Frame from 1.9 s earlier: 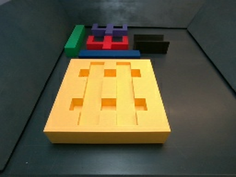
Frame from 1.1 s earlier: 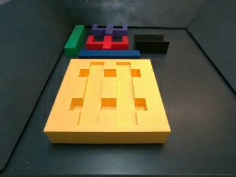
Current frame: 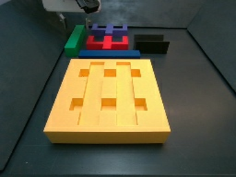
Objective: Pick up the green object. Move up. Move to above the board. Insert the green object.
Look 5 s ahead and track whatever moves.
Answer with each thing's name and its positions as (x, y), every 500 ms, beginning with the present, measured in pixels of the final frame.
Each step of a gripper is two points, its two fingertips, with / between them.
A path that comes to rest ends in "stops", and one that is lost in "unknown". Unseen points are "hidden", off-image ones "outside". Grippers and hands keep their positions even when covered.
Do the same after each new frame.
green bar: (75, 40) (75, 40) (75, 40) (75, 40) (76, 40) (78, 39) (81, 38) (83, 37) hidden hidden hidden
robot gripper: (66, 29)/(87, 30) (69, 37)/(89, 37) (68, 38)/(88, 39) (67, 39)/(88, 40) (72, 39)/(83, 40) (74, 38)/(84, 39) (77, 38)/(87, 38) (80, 36)/(90, 37) outside outside outside

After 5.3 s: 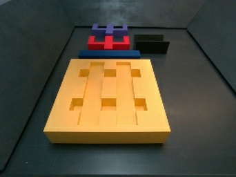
green bar: hidden hidden hidden hidden (87, 52) (93, 69) (96, 80) (95, 84) (94, 86) (93, 88) (92, 90)
robot gripper: outside outside outside outside (80, 48)/(101, 50) (85, 64)/(105, 65) (88, 75)/(107, 75) (87, 78)/(106, 79) (86, 79)/(105, 80) (85, 80)/(104, 81) (85, 84)/(103, 84)

